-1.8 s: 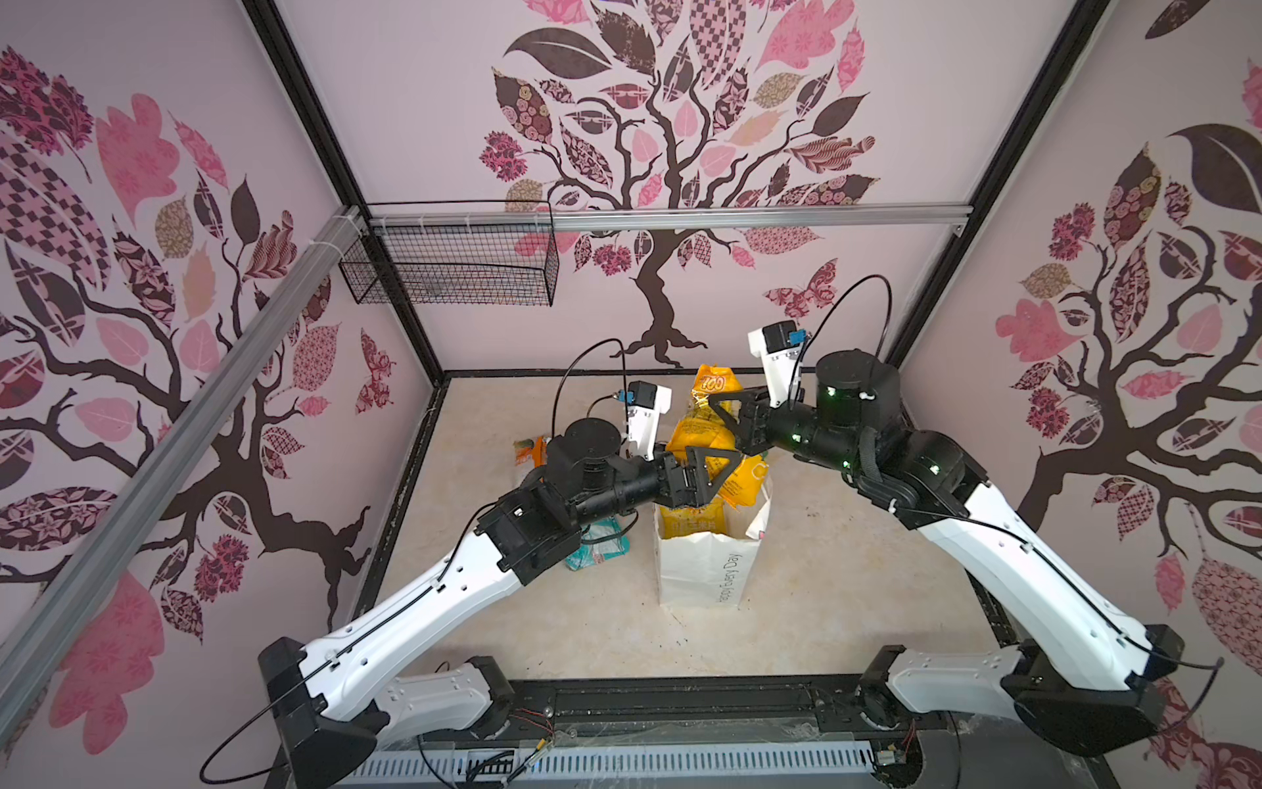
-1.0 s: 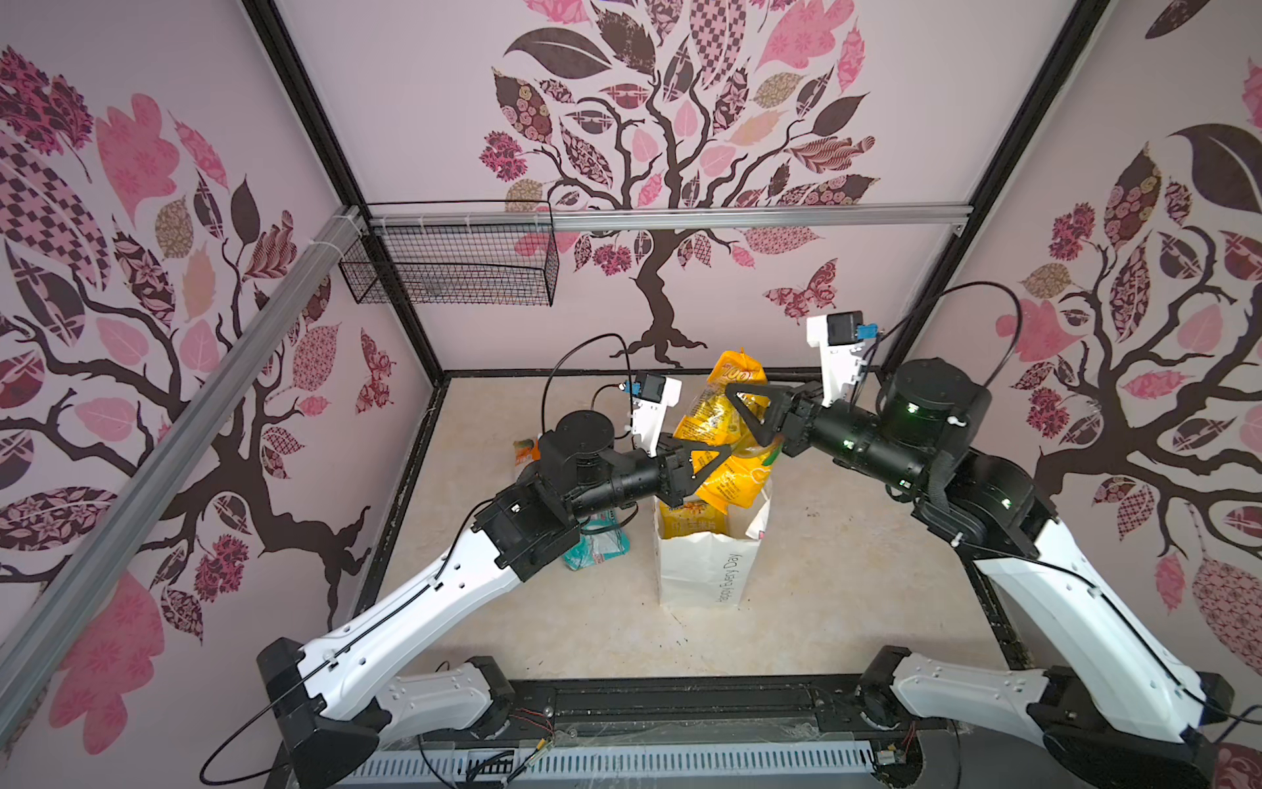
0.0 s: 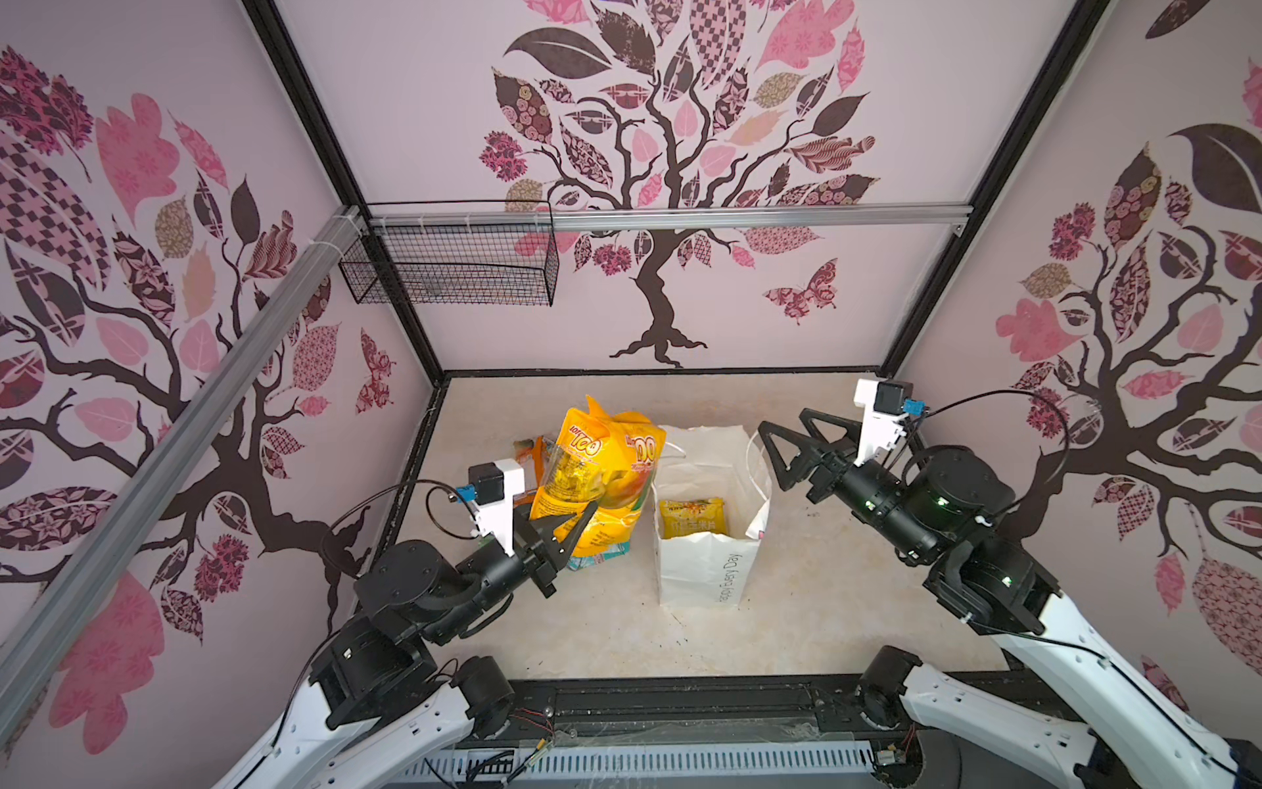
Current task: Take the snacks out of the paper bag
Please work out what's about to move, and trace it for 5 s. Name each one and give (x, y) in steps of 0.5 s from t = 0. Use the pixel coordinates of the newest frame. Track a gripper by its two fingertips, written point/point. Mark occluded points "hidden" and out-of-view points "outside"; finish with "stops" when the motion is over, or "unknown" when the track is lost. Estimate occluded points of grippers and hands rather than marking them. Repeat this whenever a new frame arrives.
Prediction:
large yellow snack pouch: (597, 481) (584, 538) (605, 568) stops
robot's left gripper: (592, 498)/(599, 504) (580, 555)/(586, 553) (597, 590)/(605, 580) (570, 598)/(597, 570) (524, 548)/(566, 524) (563, 462)/(618, 475) (585, 455)/(638, 479) stops
robot's right gripper: (760, 425)/(800, 413) (744, 436)/(787, 426) (742, 443)/(787, 433) (742, 444)/(786, 434) (744, 432)/(787, 420) (692, 436)/(728, 424) (696, 452)/(725, 445) (703, 400)/(735, 391) (676, 439)/(702, 432) (680, 486)/(704, 477) (675, 519)/(704, 505)

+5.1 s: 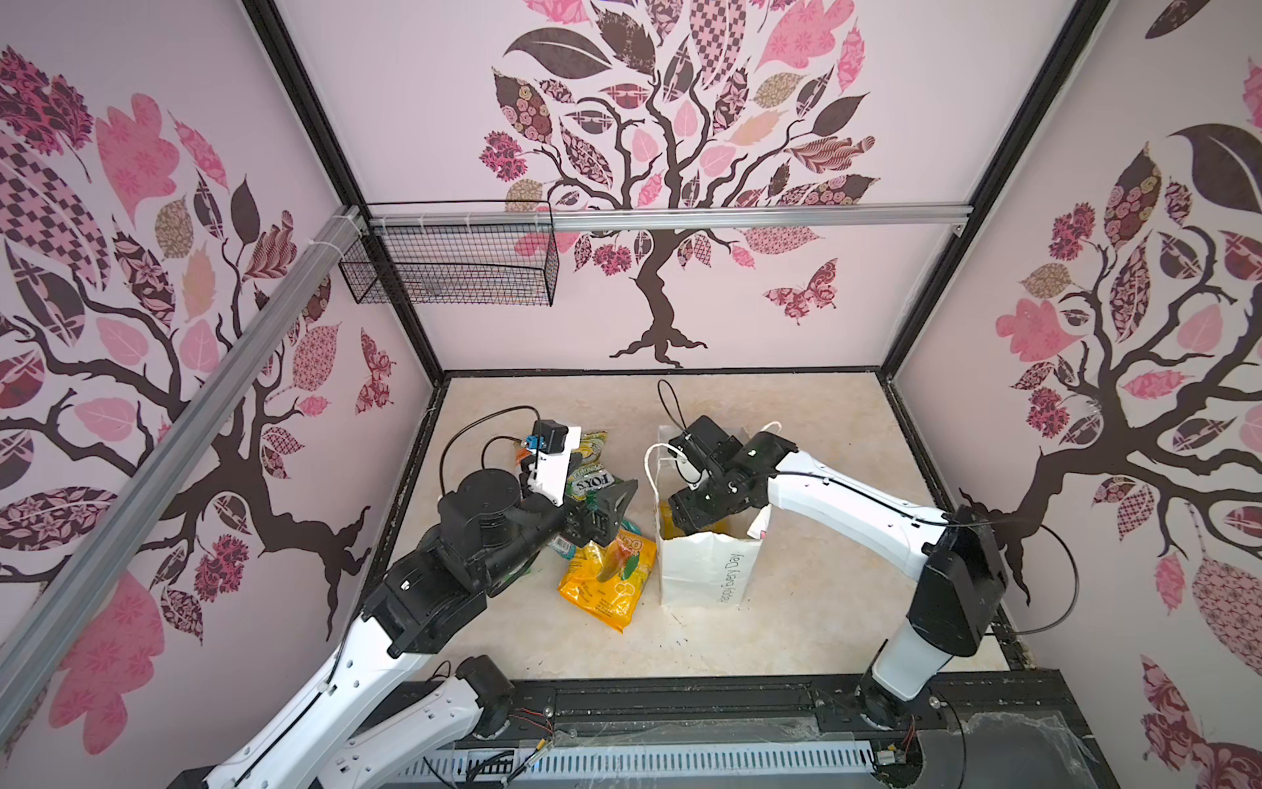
small yellow snack packet: (692, 519) (690, 517) (686, 517) hidden hidden hidden (683, 493) (684, 488) (684, 490) (700, 505) (694, 507)
robot's left gripper: (583, 457)/(636, 484) (583, 457)/(636, 484) (583, 457)/(636, 484) (585, 458)/(637, 485) (586, 458)/(638, 485) (586, 458)/(638, 485) (585, 458)/(637, 485) (587, 461)/(638, 487) (660, 506)/(700, 517) (653, 509)/(696, 522) (646, 498)/(691, 514)
robot's right gripper: (675, 523)/(705, 507) (662, 539)/(701, 522) (658, 554)/(699, 537) (664, 546)/(688, 536) (676, 541)/(685, 538) (679, 523)/(685, 520) (680, 498)/(685, 496) (682, 485)/(686, 483) (678, 487)/(682, 486) (692, 461)/(696, 460) (706, 443)/(713, 442)

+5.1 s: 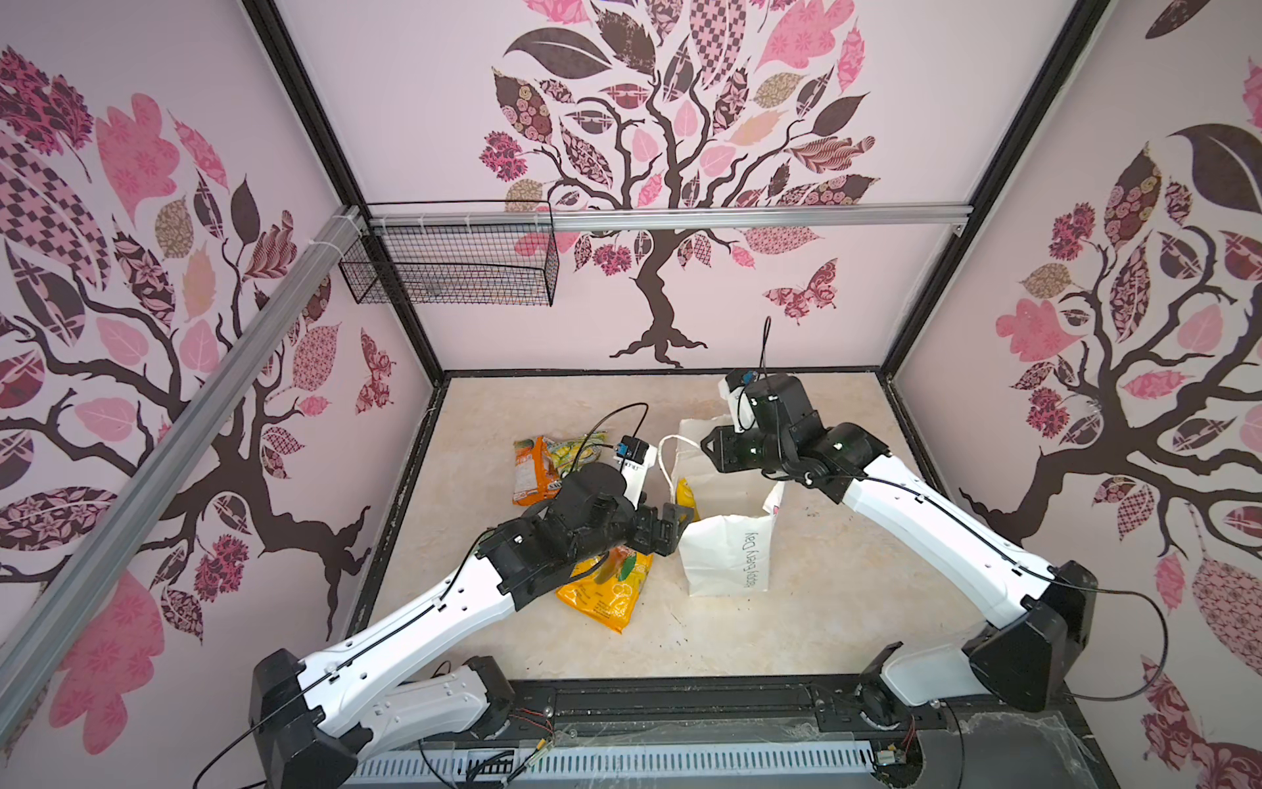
small yellow snack packet: (692, 507) hidden hidden hidden hidden hidden hidden hidden hidden (732, 485) (737, 443)
white paper bag: (728, 507) (730, 511) (742, 519) (753, 521) (755, 519) (750, 515) (749, 511) (741, 505) (745, 509) stops
robot's left gripper: (647, 496)/(692, 513) (665, 500)/(705, 514) (673, 507)/(702, 516) (671, 496)/(701, 509) (672, 491)/(703, 505) (668, 491)/(701, 506) (666, 490)/(700, 506) (660, 489)/(698, 504) (658, 487)/(697, 503) (651, 485)/(695, 503) (641, 483)/(687, 503)
robot's right gripper: (701, 445)/(714, 444) (682, 497)/(725, 484) (683, 520)/(725, 506) (703, 527)/(743, 514) (710, 546)/(754, 529) (706, 576)/(749, 560) (719, 569)/(737, 562) (724, 549)/(731, 547) (724, 525)/(730, 524) (727, 486)/(733, 484) (734, 443)/(740, 442)

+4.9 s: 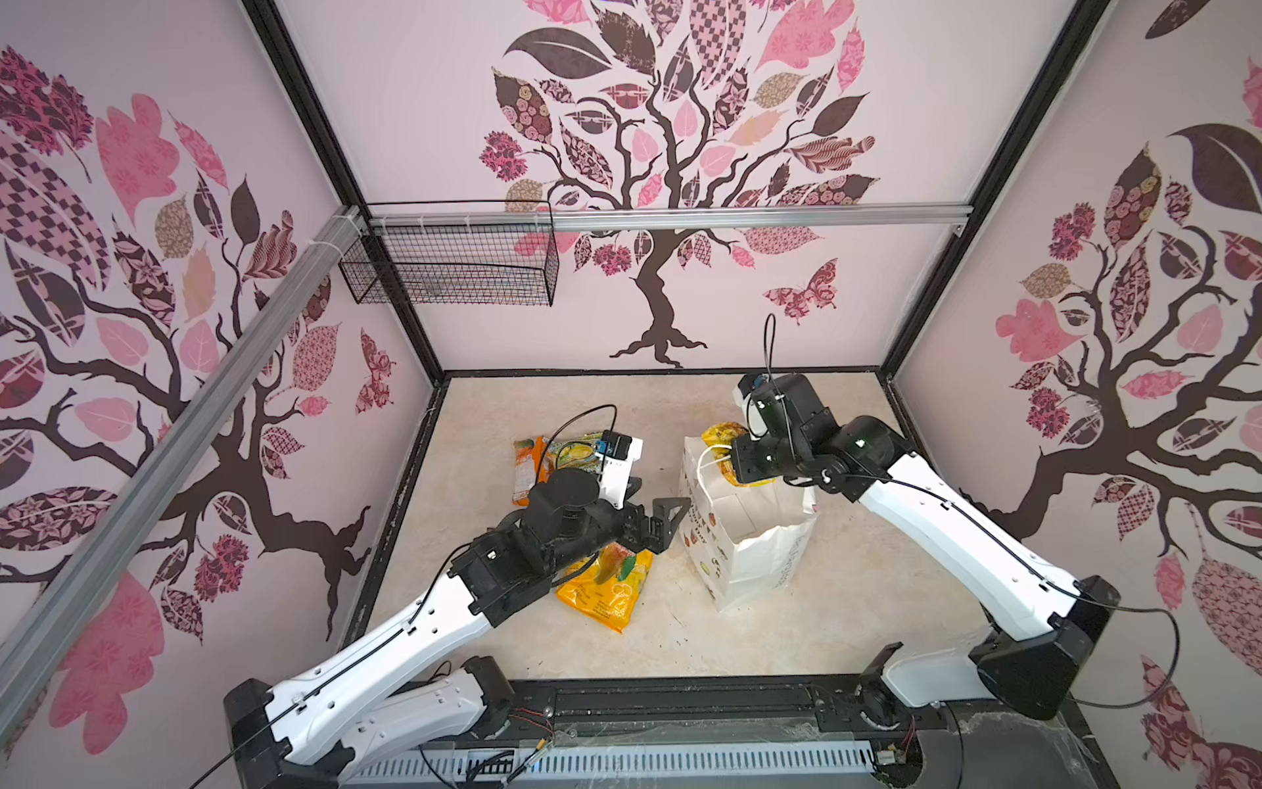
small yellow snack packet: (732, 454) (757, 398) (714, 400) (687, 434) (667, 450) (652, 450) (623, 454) (618, 464) (633, 479) (639, 497) (642, 505)
robot's left gripper: (643, 482)/(689, 503) (633, 467)/(681, 486) (610, 418)/(663, 432) (640, 403)/(689, 416) (663, 410)/(672, 413) (657, 413)/(660, 414) (605, 419)/(607, 420) (605, 422)/(608, 421) (629, 451)/(630, 450) (633, 466)/(636, 465) (616, 469)/(630, 462)
robot's right gripper: (732, 454)/(737, 453) (753, 399)/(759, 398) (712, 401)/(717, 399) (680, 424)/(685, 422) (659, 451)/(666, 446) (650, 458)/(690, 431) (726, 467)/(765, 436) (750, 474)/(797, 462) (757, 475)/(804, 465) stops

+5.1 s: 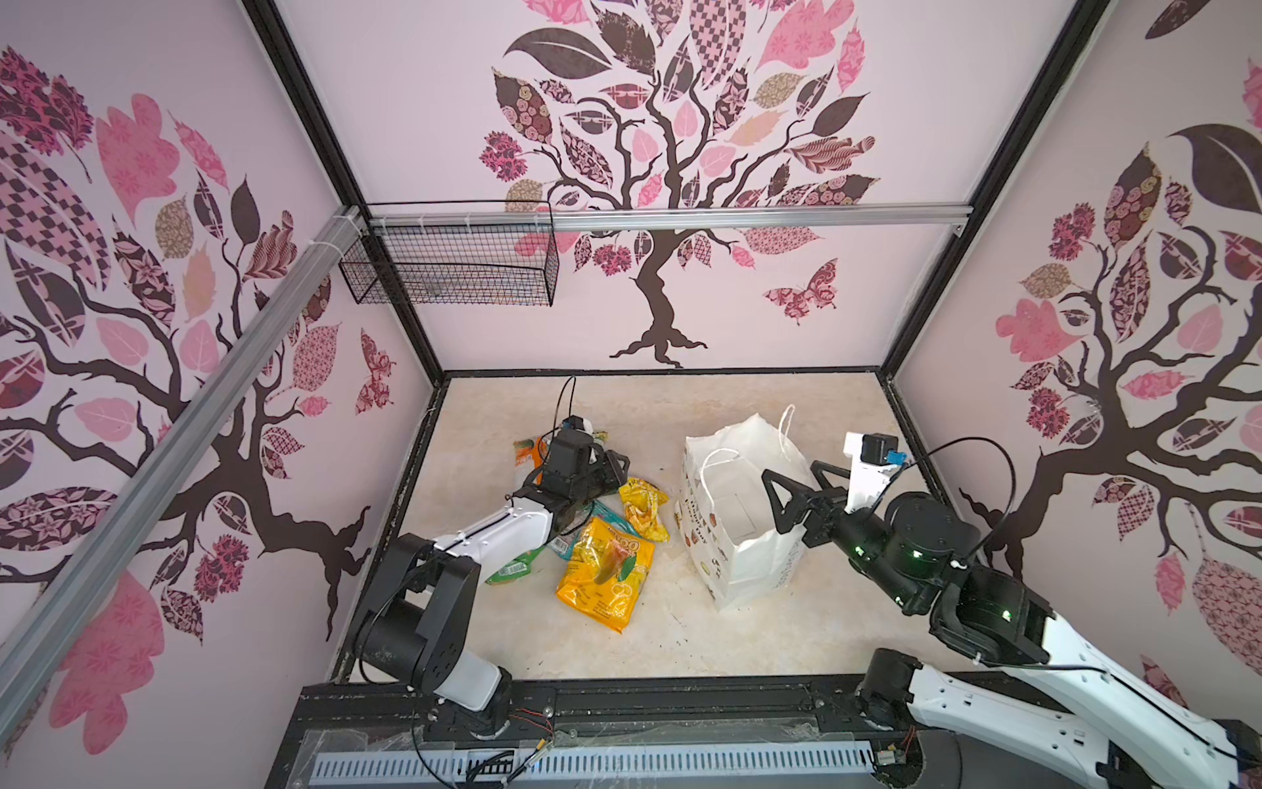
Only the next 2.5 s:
robot's left gripper: (612, 466)/(627, 459) (586, 447)/(608, 442) (496, 439)/(542, 430) (446, 465)/(501, 451) (477, 480)/(526, 473) (483, 476)/(530, 470)
robot's right gripper: (762, 473)/(810, 465) (755, 461)/(805, 452) (853, 372)/(922, 390) (877, 438)/(924, 471) (839, 473)/(885, 494) (814, 467)/(862, 477)

